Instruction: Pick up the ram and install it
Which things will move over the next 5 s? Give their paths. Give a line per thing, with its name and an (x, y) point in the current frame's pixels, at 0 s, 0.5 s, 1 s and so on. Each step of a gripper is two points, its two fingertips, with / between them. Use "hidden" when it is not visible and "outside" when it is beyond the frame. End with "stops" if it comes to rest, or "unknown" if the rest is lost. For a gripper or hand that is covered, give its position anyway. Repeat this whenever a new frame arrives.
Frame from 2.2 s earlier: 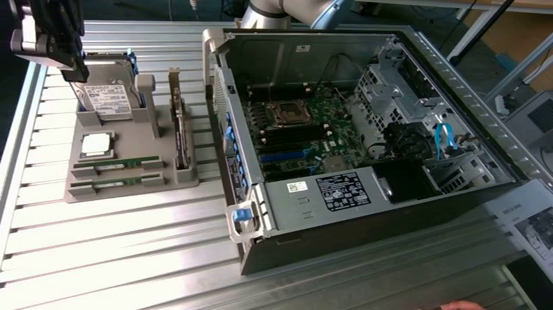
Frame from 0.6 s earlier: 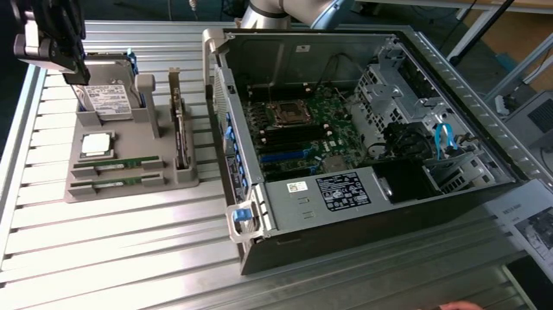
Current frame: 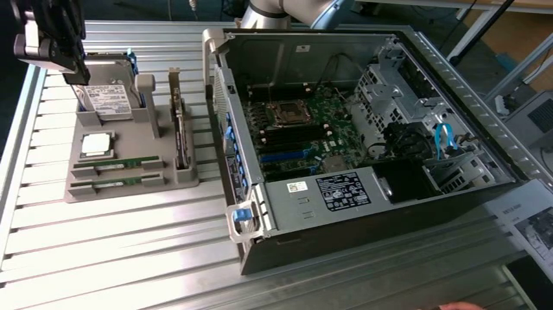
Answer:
gripper: (52, 91)/(52, 92) (52, 92)/(52, 92) (53, 89)/(51, 95) (54, 88)/(51, 96) (54, 88)/(51, 97) (55, 91)/(53, 99) (58, 95)/(55, 104) (60, 99)/(57, 107) (62, 103)/(59, 111) (64, 106)/(61, 114) (65, 109)/(63, 117)

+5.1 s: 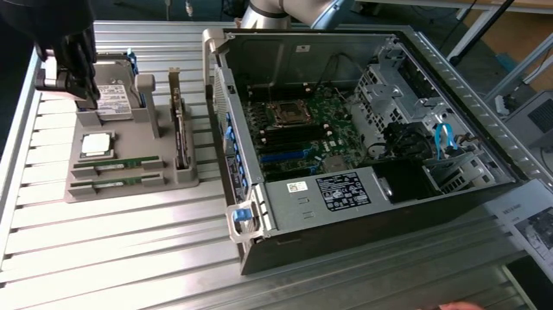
gripper: (66, 110)/(63, 118) (68, 113)/(65, 122) (69, 117)/(67, 125) (72, 121)/(70, 129) (73, 124)/(71, 132) (75, 127)/(73, 135) (76, 130)/(74, 138) (78, 132)/(76, 140) (78, 133)/(76, 141) (78, 134)/(76, 142) (78, 138)/(76, 146)

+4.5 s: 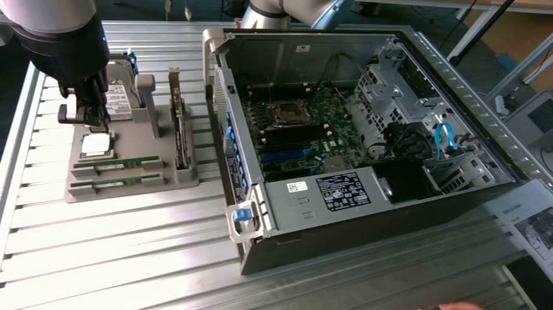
gripper: (78, 134)/(76, 142) (78, 138)/(76, 146) (77, 142)/(75, 151) (77, 148)/(75, 156) (76, 151)/(74, 159) (76, 151)/(74, 160) (78, 155)/(76, 163) (80, 157)/(78, 166) (81, 160)/(79, 168) (82, 162)/(80, 170) (83, 164)/(82, 172)

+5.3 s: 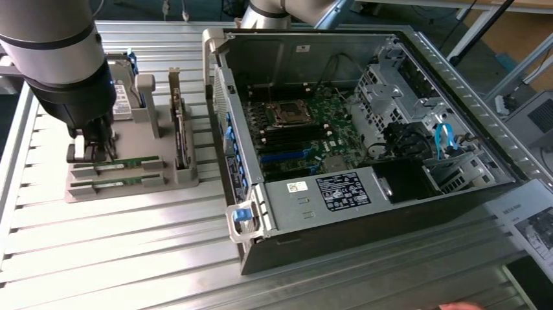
gripper: (84, 165)/(82, 174) (85, 167)/(84, 176) (86, 169)/(85, 177) (86, 169)/(85, 177) (86, 169)/(85, 178) (86, 170)/(85, 178) (86, 170)/(85, 178) (87, 172)/(86, 180) stops

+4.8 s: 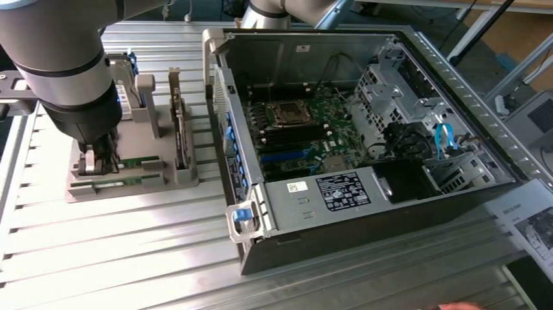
gripper: (89, 176)/(88, 184) (90, 176)/(88, 184) (89, 177)/(88, 185) (90, 177)/(89, 185) (93, 177)/(92, 185) (96, 176)/(95, 184) (99, 176)/(98, 184) (101, 176)/(100, 184) stops

